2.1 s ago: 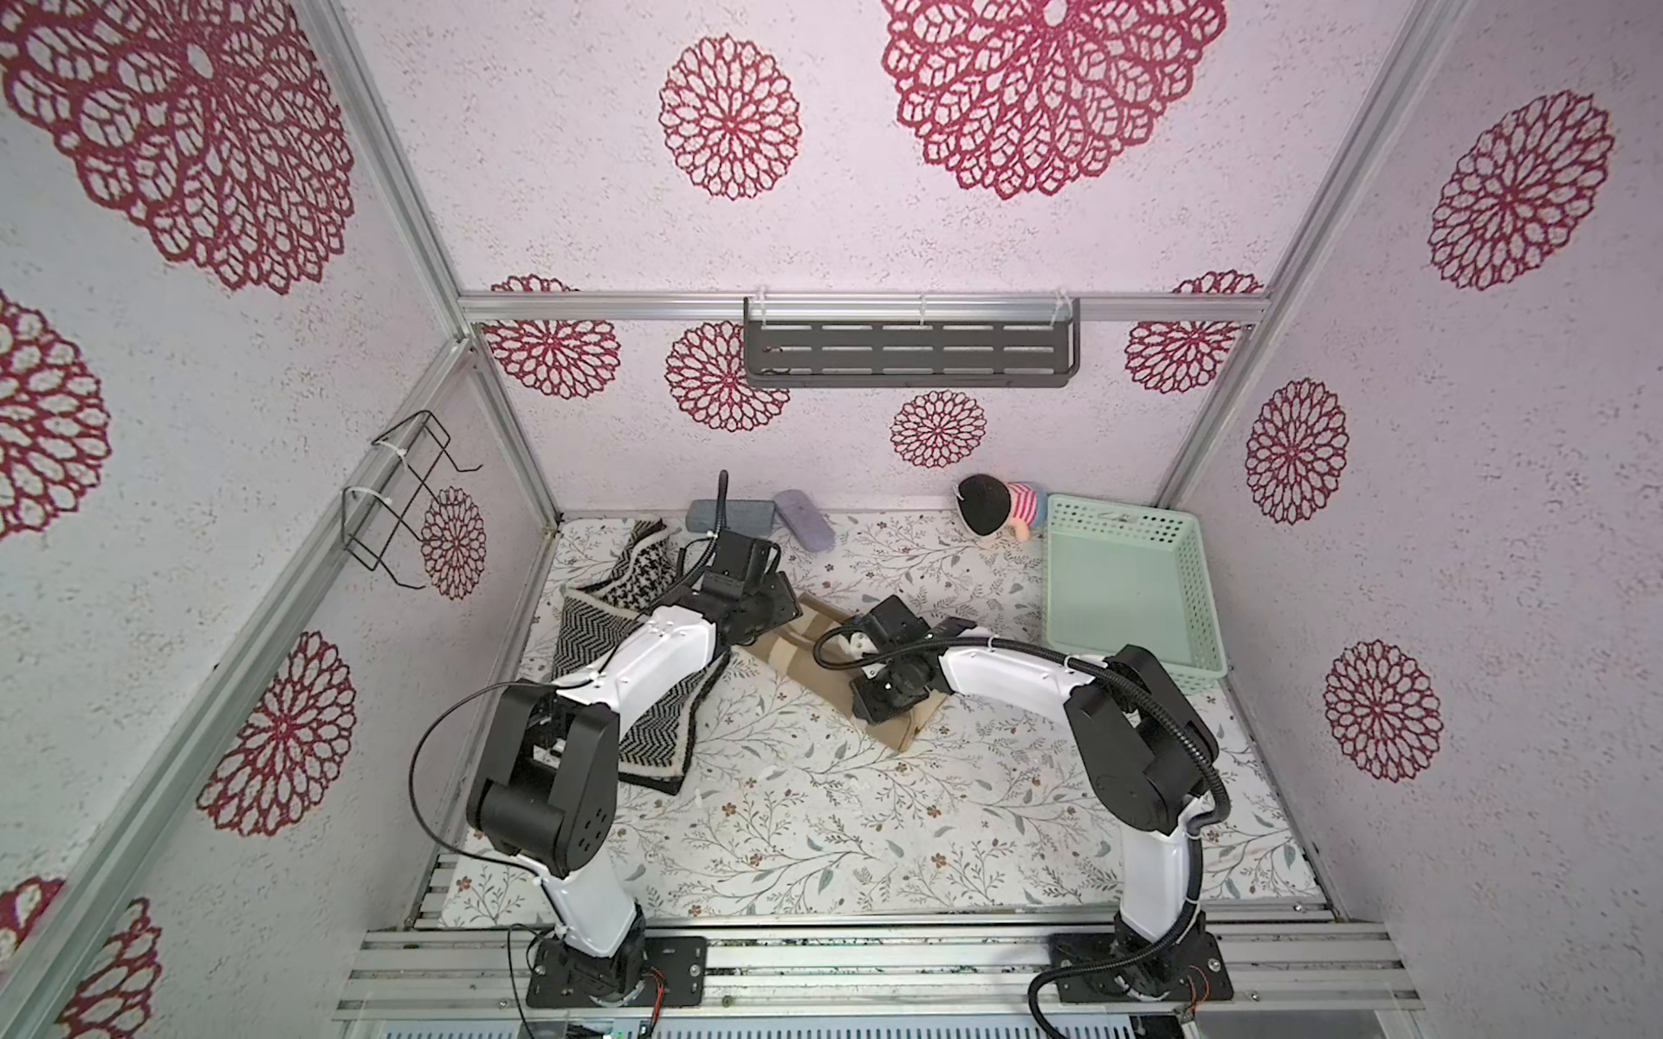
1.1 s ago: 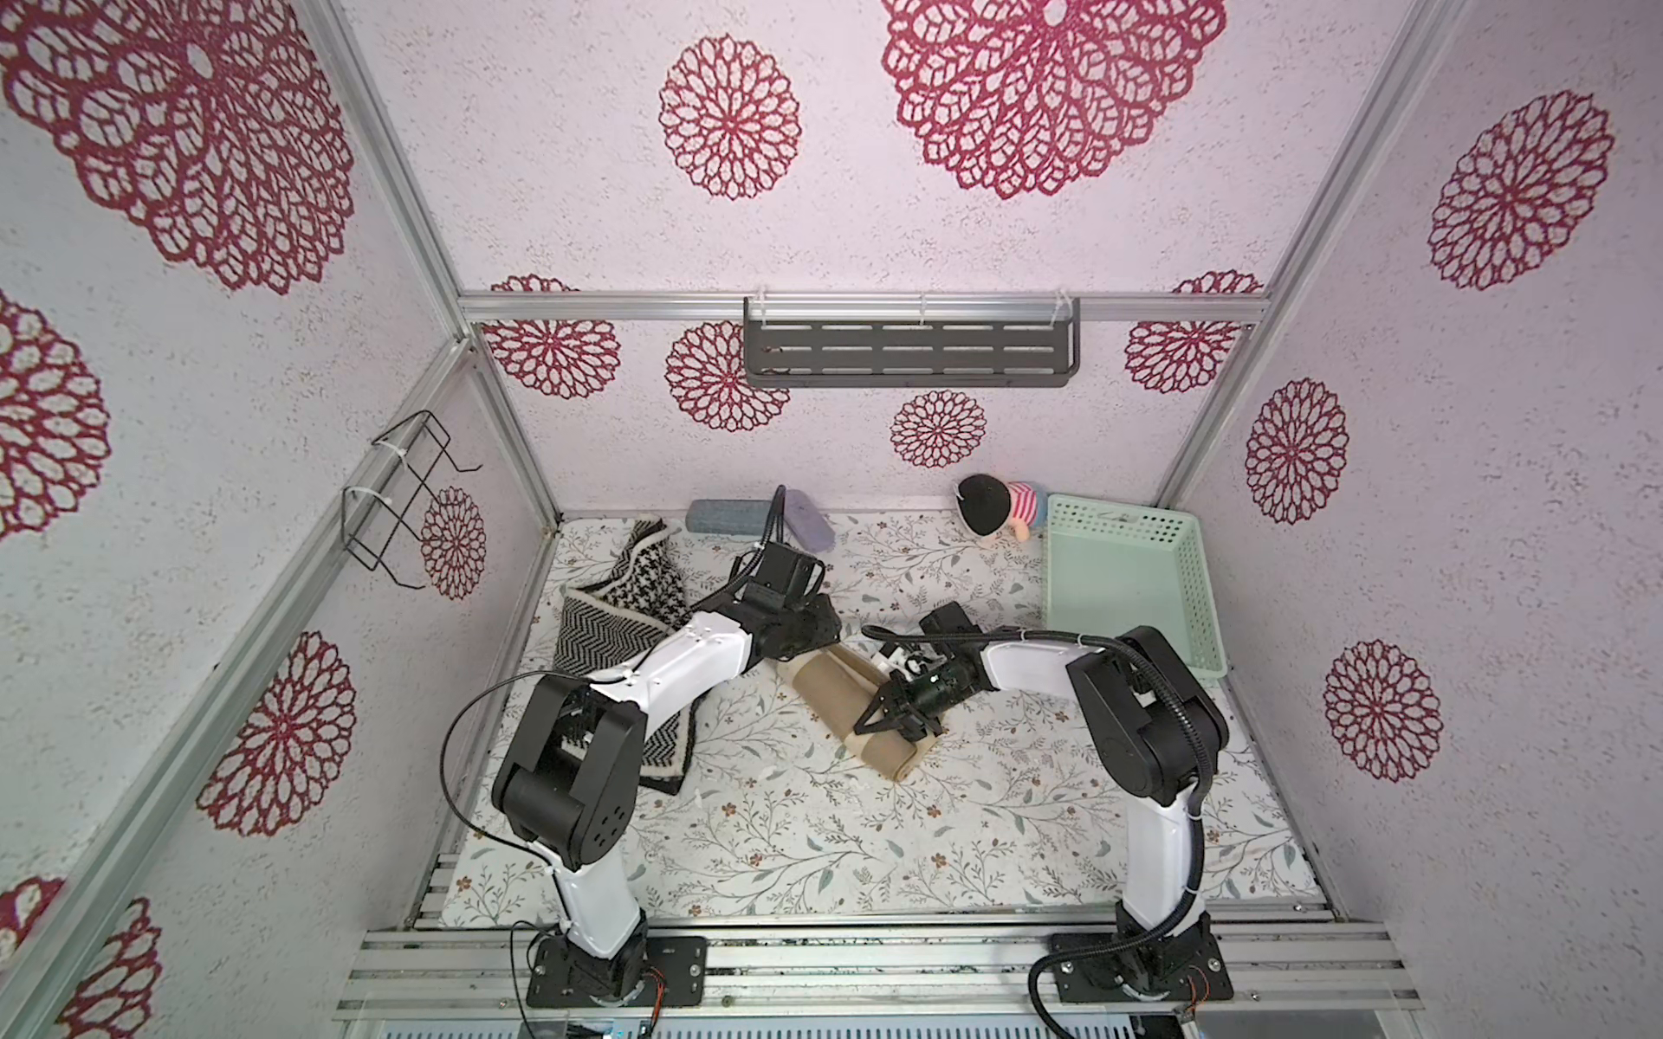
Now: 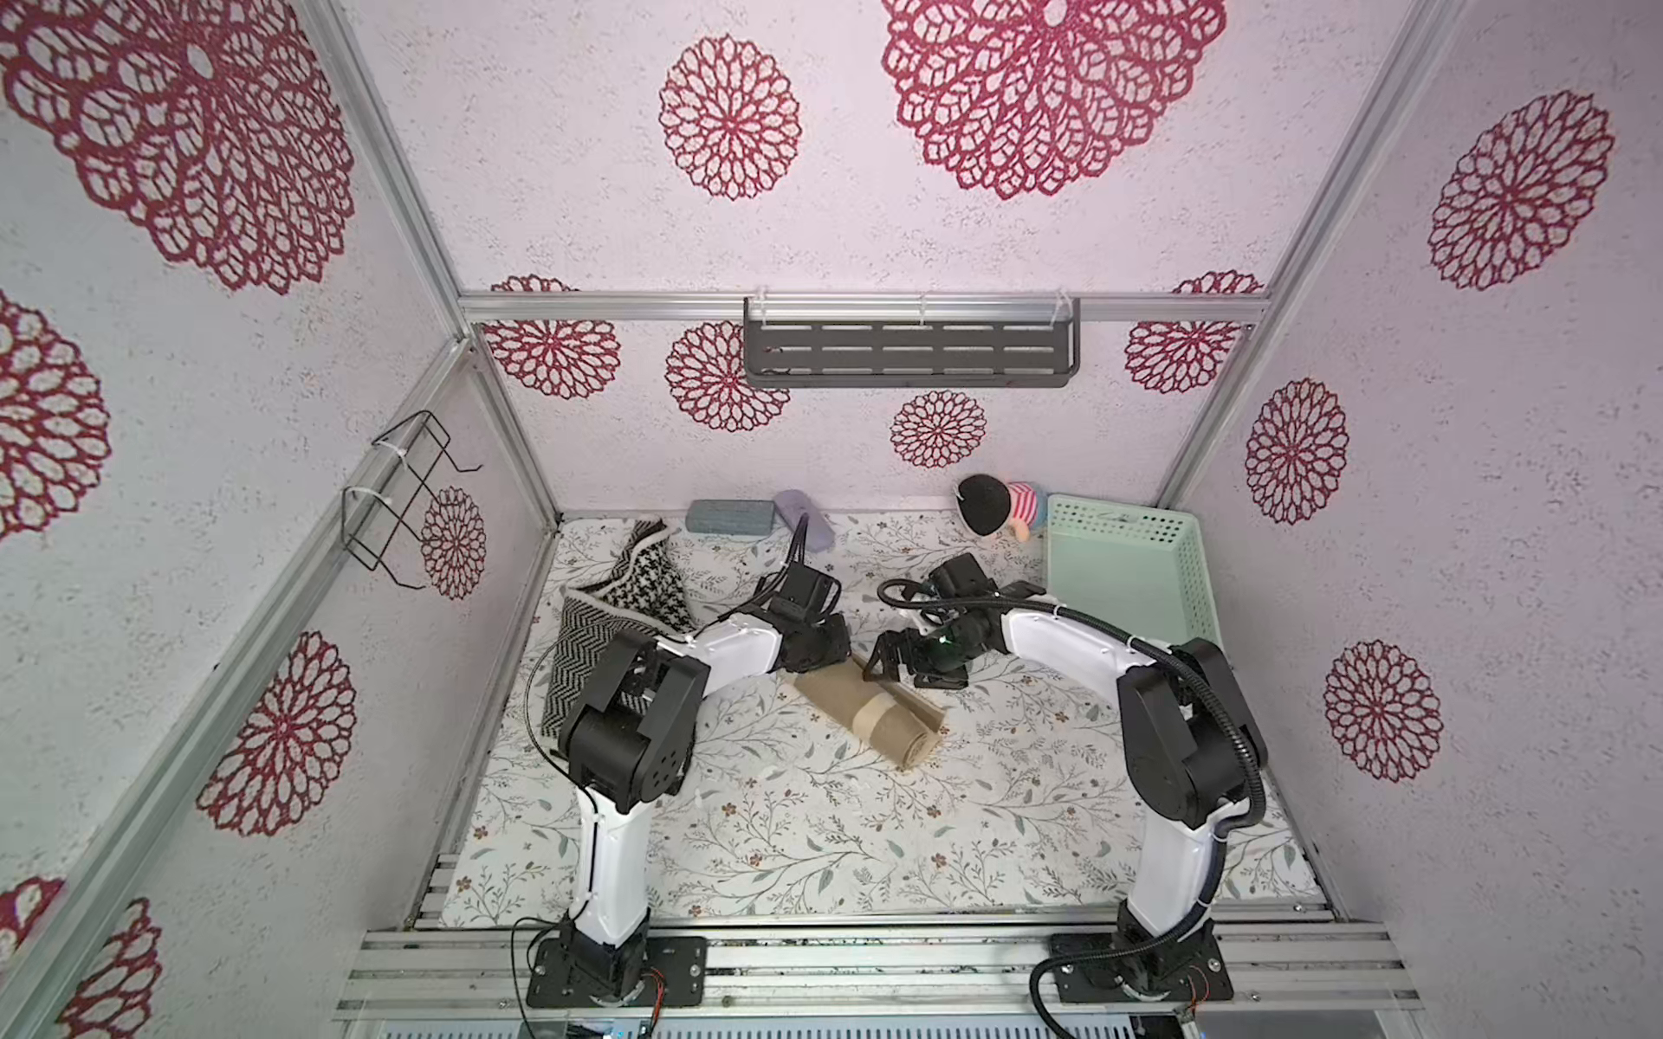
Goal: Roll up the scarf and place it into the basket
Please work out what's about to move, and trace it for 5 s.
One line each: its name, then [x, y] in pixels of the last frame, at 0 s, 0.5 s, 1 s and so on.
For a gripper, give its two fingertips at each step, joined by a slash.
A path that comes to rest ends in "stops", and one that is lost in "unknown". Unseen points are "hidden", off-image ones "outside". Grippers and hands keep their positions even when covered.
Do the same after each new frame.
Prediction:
tan scarf with cream stripes: [868, 709] [868, 709] [865, 709] [853, 705] [874, 659] [1001, 566] [1056, 563] [1080, 571] stops
robot's left gripper: [835, 652]/[847, 648] [838, 649]/[849, 645] [840, 646]/[852, 643] [840, 645]/[853, 640] [743, 585]/[793, 558] [725, 612]/[777, 584] [725, 619]/[777, 591] [725, 621]/[777, 593] [726, 626]/[778, 598] [722, 629]/[774, 600] [693, 629]/[750, 599]
robot's right gripper: [864, 679]/[912, 685] [858, 686]/[903, 684] [846, 697]/[880, 705] [855, 707]/[865, 710] [867, 671]/[876, 675] [1002, 569]/[1011, 575] [1105, 553]/[1113, 561] [1078, 574]/[1084, 582] [1062, 589]/[1071, 607] [1084, 576]/[1114, 605] [1056, 596]/[1078, 607]

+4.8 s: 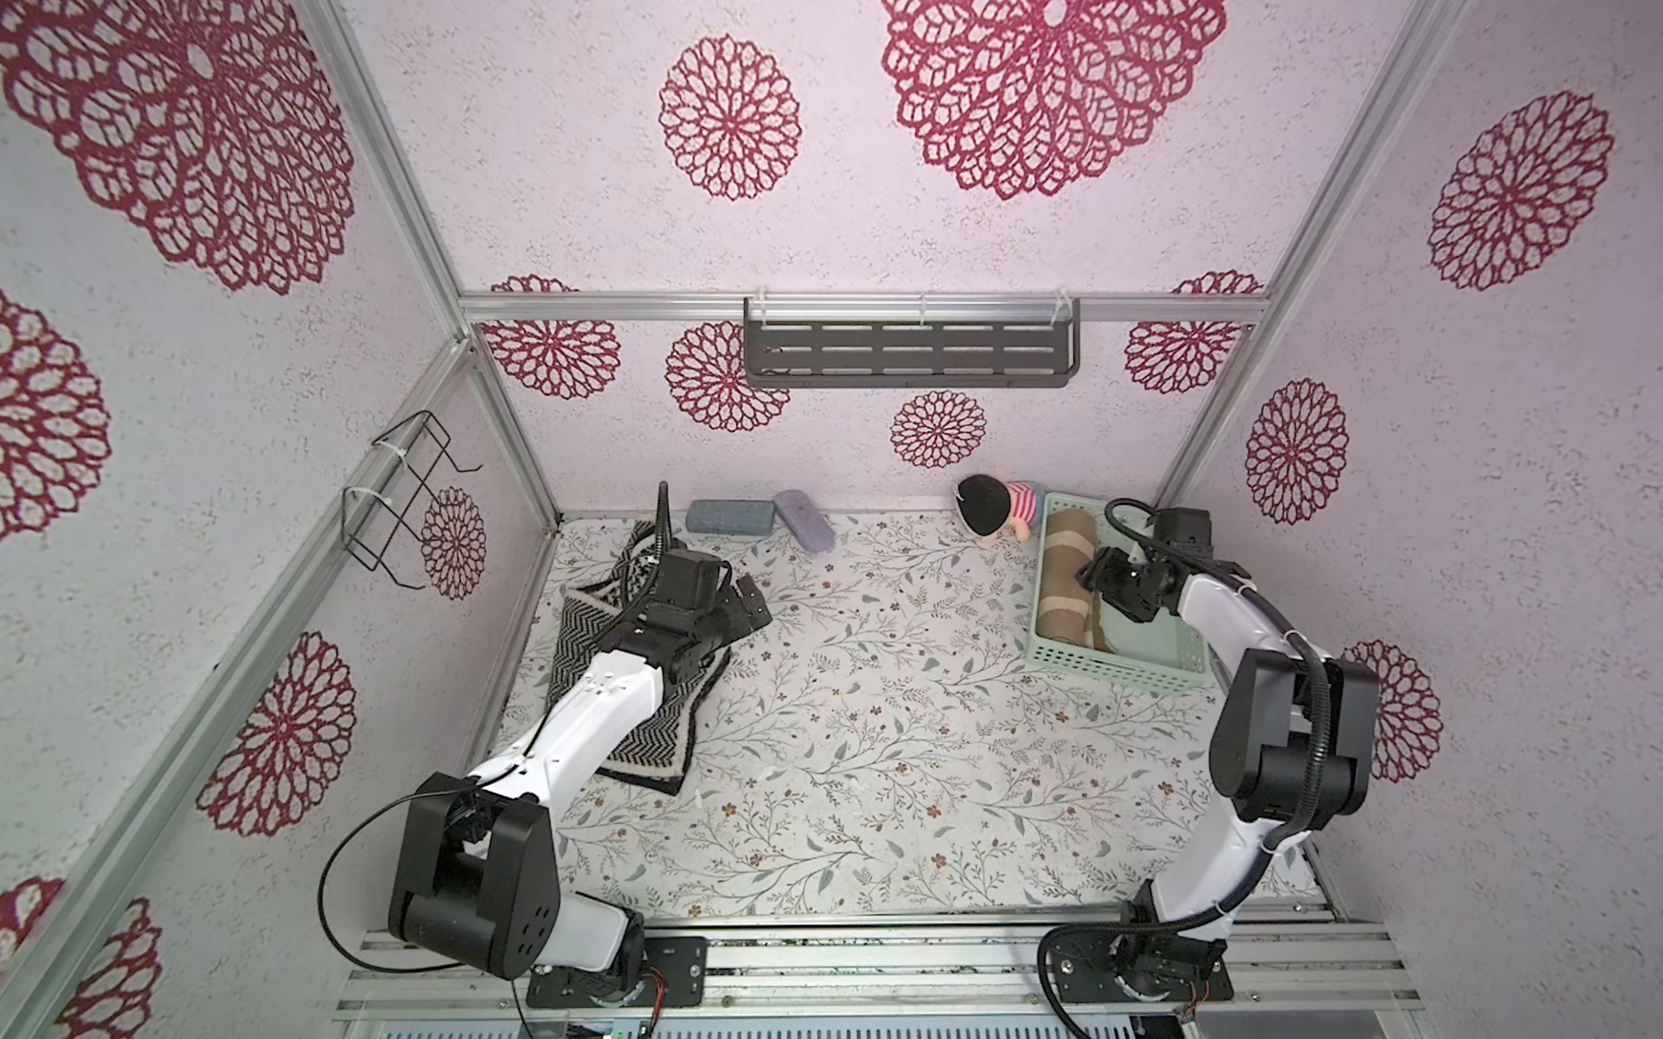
black-and-white patterned scarf: [634, 665] [634, 665] [634, 665] [634, 665] [634, 665] [660, 657] [727, 639] [768, 613] [718, 575] [708, 582] [703, 558]
robot's left gripper: [707, 627]/[762, 598] [668, 641]/[723, 606] [623, 677]/[679, 638] [657, 695]/[715, 671] [675, 710]/[726, 699] [740, 686]/[741, 686] [926, 601]/[929, 602] [805, 524]/[807, 524] [636, 393]/[639, 392] [676, 352]/[678, 351] [654, 339]/[657, 338]
robot's right gripper: [1076, 574]/[1106, 594] [1068, 621]/[1076, 624] [1064, 614]/[1088, 625] [1061, 589]/[1116, 616] [1064, 601]/[1119, 629] [1053, 605]/[1107, 633] [1025, 637]/[1081, 661] [929, 661]/[984, 668] [840, 673]/[883, 674] [800, 760]/[840, 743] [768, 743]/[809, 724]

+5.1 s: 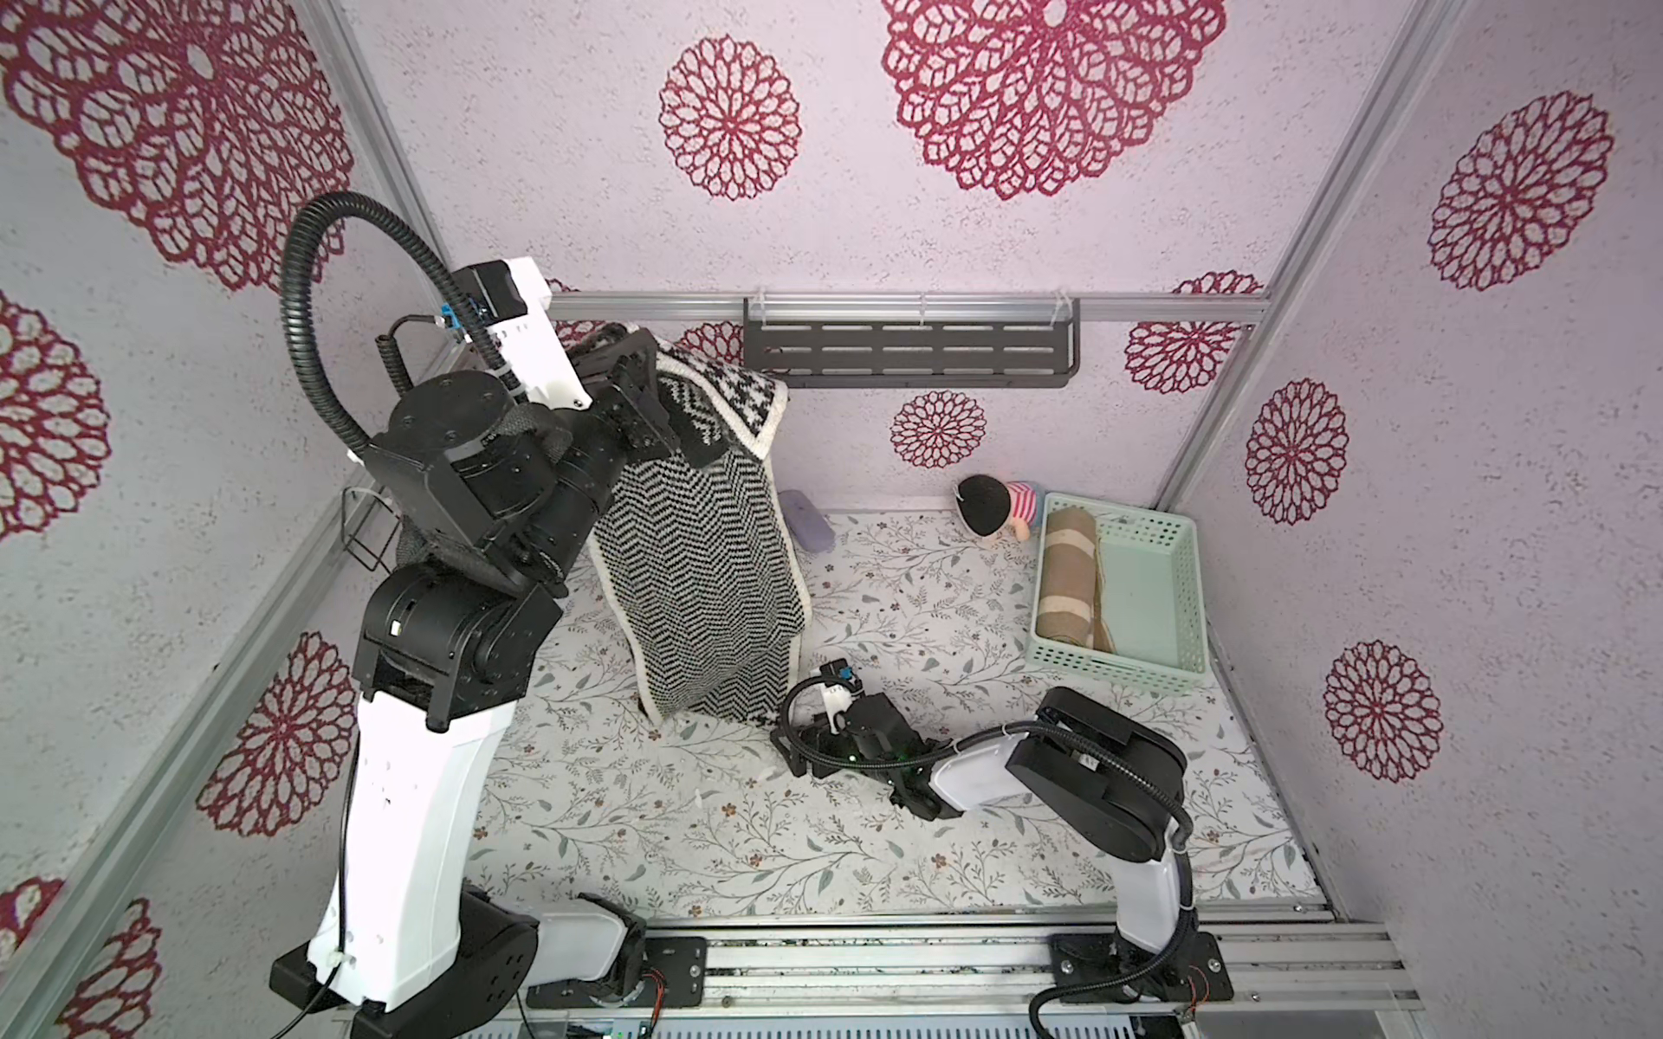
black-and-white patterned scarf: [702, 553] [694, 548] [677, 555] [660, 582] [721, 597] [720, 579] [725, 652] [761, 636] [754, 634] [755, 634] [776, 644]
robot's left gripper: [650, 338]/[653, 338] [630, 334]/[633, 333] [576, 341]/[579, 340] [512, 374]/[515, 373] [568, 432]/[570, 431] [543, 412]/[544, 411] [513, 451]/[514, 450] [592, 546]/[592, 545] [565, 557]/[569, 547] [561, 566]/[562, 563] [574, 587]/[576, 581]
robot's right gripper: [773, 735]/[814, 719] [762, 720]/[786, 712] [821, 723]/[823, 723] [879, 769]/[881, 768] [894, 696]/[896, 696] [919, 667]/[921, 668] [970, 710]/[972, 710] [931, 635]/[947, 640] [943, 642]/[980, 653] [889, 706]/[925, 720] [925, 723]/[931, 725]

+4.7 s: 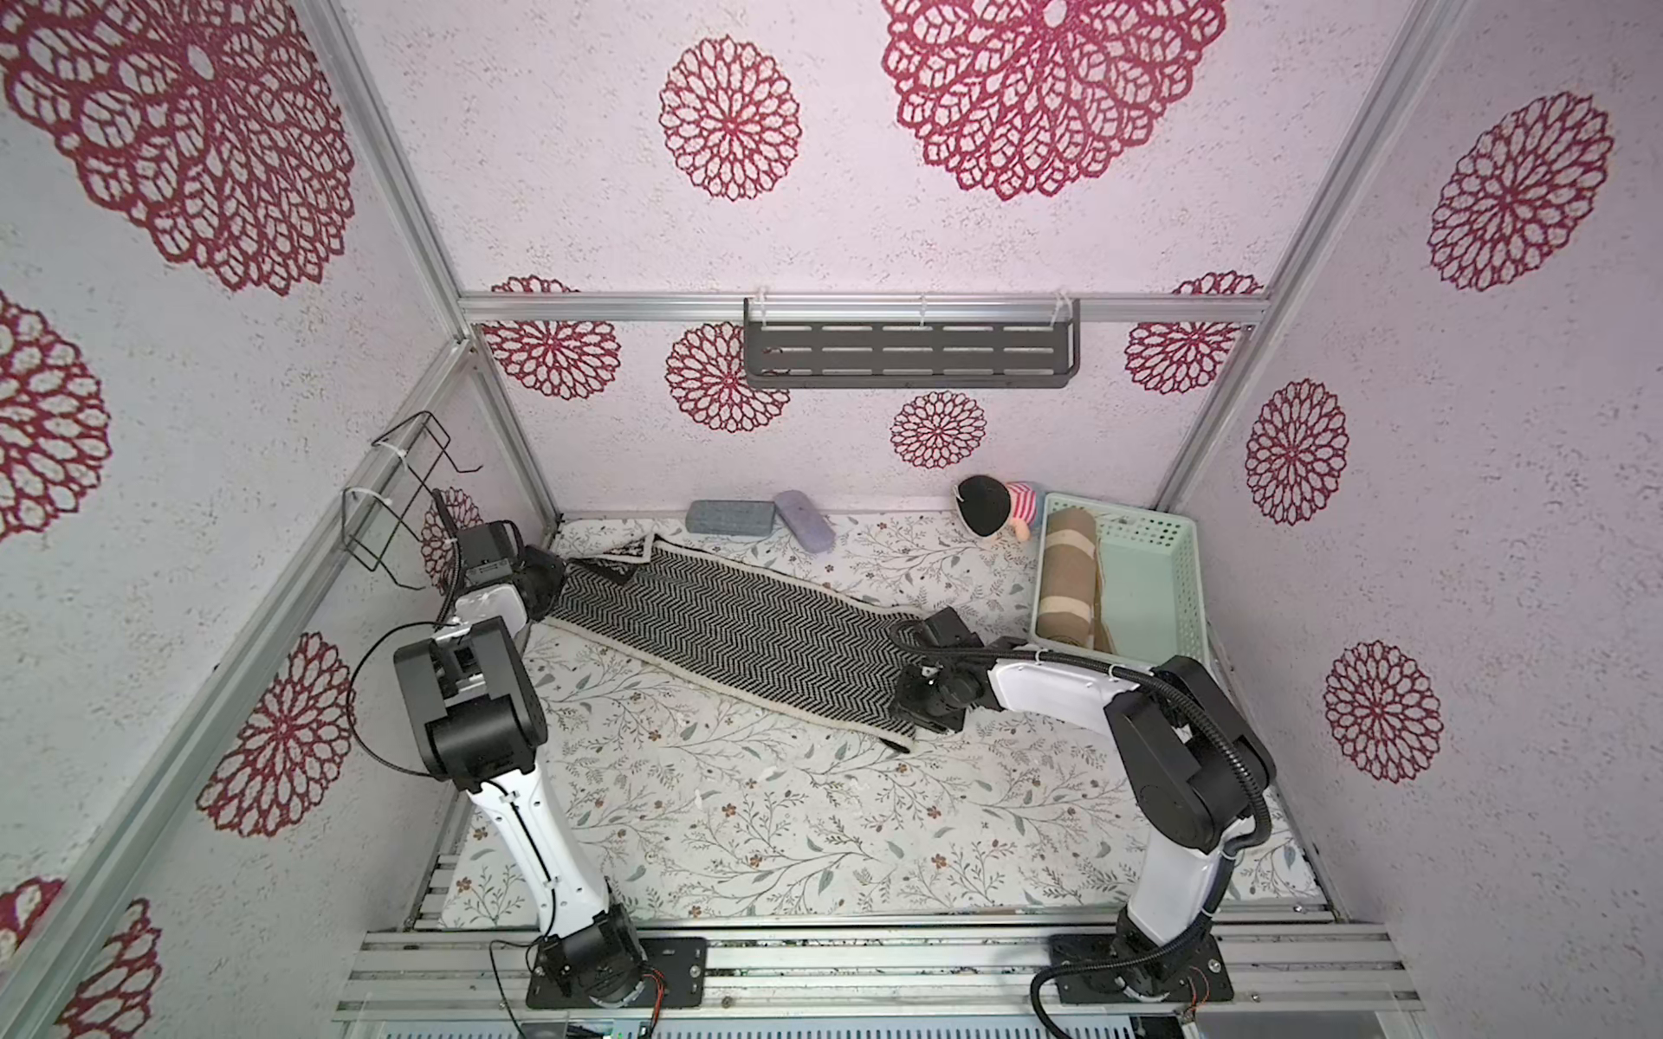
black-and-white patterned scarf: [756, 634] [789, 650] [806, 657] [809, 657] [811, 657] [813, 657] [813, 657] [816, 660] [819, 672] [804, 679] [772, 675]
robot's left gripper: [561, 573]/[563, 568] [590, 582]/[595, 572] [682, 613]/[696, 598] [649, 585]/[663, 567] [634, 596]/[652, 574] [681, 624]/[693, 611] [680, 628]/[689, 617] [681, 628]/[689, 617] [703, 674]/[710, 666] [699, 641]/[720, 614] [645, 664]/[689, 619]
robot's right gripper: [892, 710]/[909, 717] [962, 724]/[968, 725] [988, 722]/[1025, 730] [995, 749]/[1031, 762] [979, 735]/[1011, 750] [991, 753]/[994, 754] [993, 749]/[1014, 764] [982, 765]/[985, 767] [1044, 776]/[1046, 778] [910, 671]/[912, 671] [785, 682]/[811, 680]

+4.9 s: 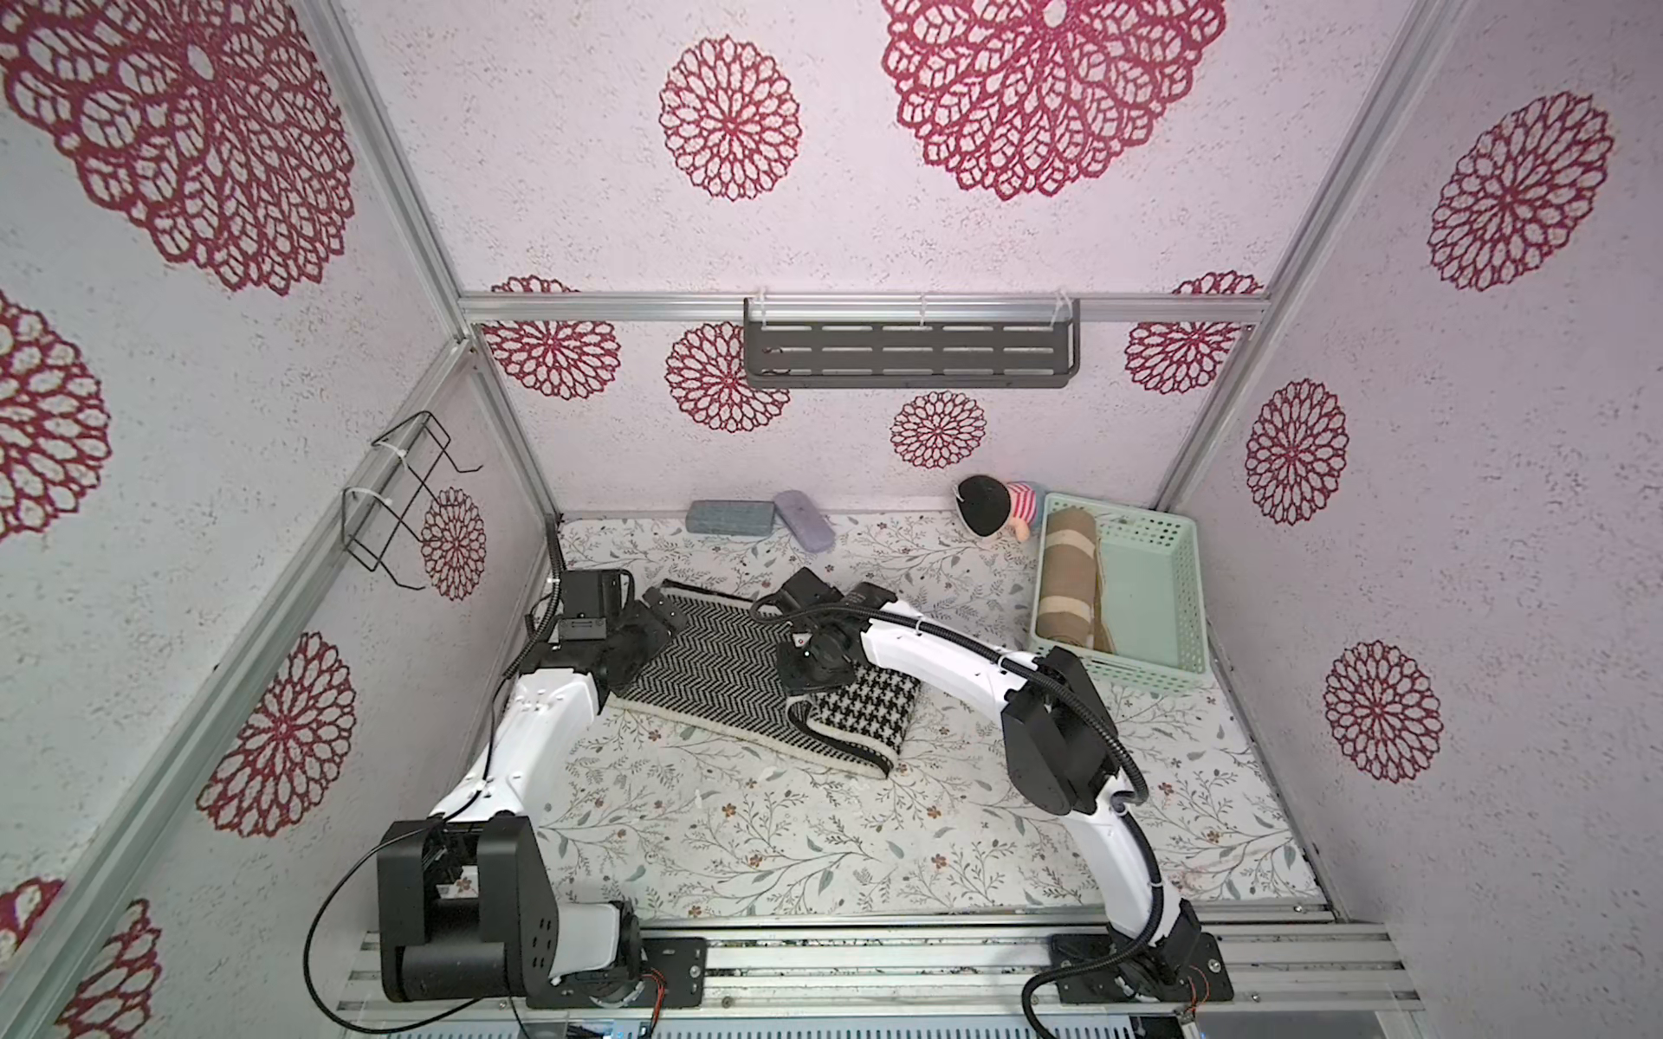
black-and-white patterned scarf: [769, 675] [782, 675] [803, 678] [857, 692] [902, 705] [902, 707] [901, 706] [898, 705] [889, 700] [872, 697] [864, 696]
robot's left gripper: [640, 659]/[681, 611] [753, 653]/[808, 629] [792, 679]/[817, 673] [915, 687]/[924, 686] [897, 734]/[929, 728] [907, 742]/[935, 738] [912, 749]/[920, 748] [947, 716]/[950, 716] [922, 711]/[924, 711] [827, 727]/[830, 726] [798, 719]/[800, 718]
robot's right gripper: [785, 684]/[805, 682] [874, 641]/[935, 650] [931, 657]/[995, 672] [987, 655]/[1051, 678] [964, 647]/[1020, 660] [943, 648]/[983, 656] [941, 648]/[963, 652] [971, 616]/[975, 617] [925, 577]/[928, 577] [860, 595]/[862, 595] [833, 588]/[835, 588]

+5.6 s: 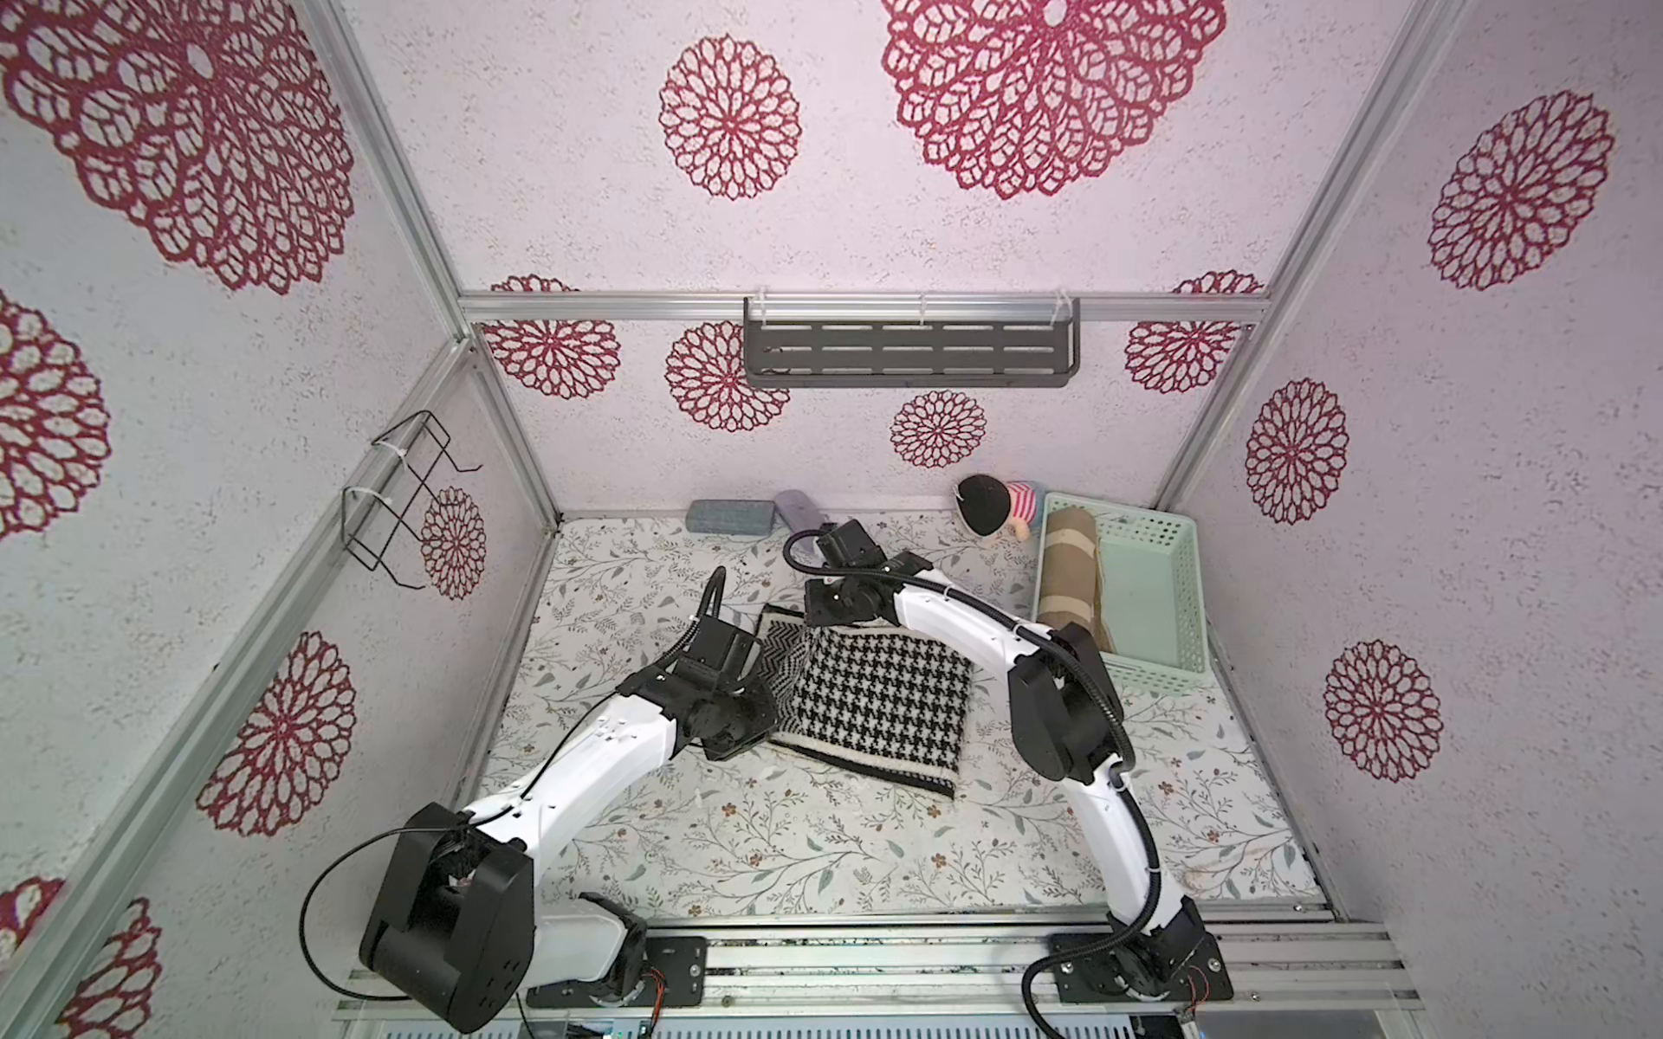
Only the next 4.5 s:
black-and-white patterned scarf: [860, 699] [858, 699] [856, 699] [851, 696] [828, 680] [816, 672] [816, 672] [834, 669] [889, 665] [889, 663]
robot's left gripper: [773, 731]/[776, 729] [738, 755]/[758, 740] [743, 693]/[769, 671] [786, 671]/[804, 658] [791, 628]/[806, 618] [785, 588]/[814, 573] [815, 692]/[854, 682] [805, 717]/[838, 710] [805, 680]/[841, 672] [713, 692]/[767, 660]
robot's right gripper: [814, 607]/[817, 607] [779, 597]/[809, 598] [851, 615]/[887, 613] [920, 660]/[955, 659] [923, 689]/[957, 694] [860, 720]/[906, 725] [895, 704]/[935, 705] [907, 729]/[923, 731] [876, 780]/[906, 780] [843, 769]/[875, 744]

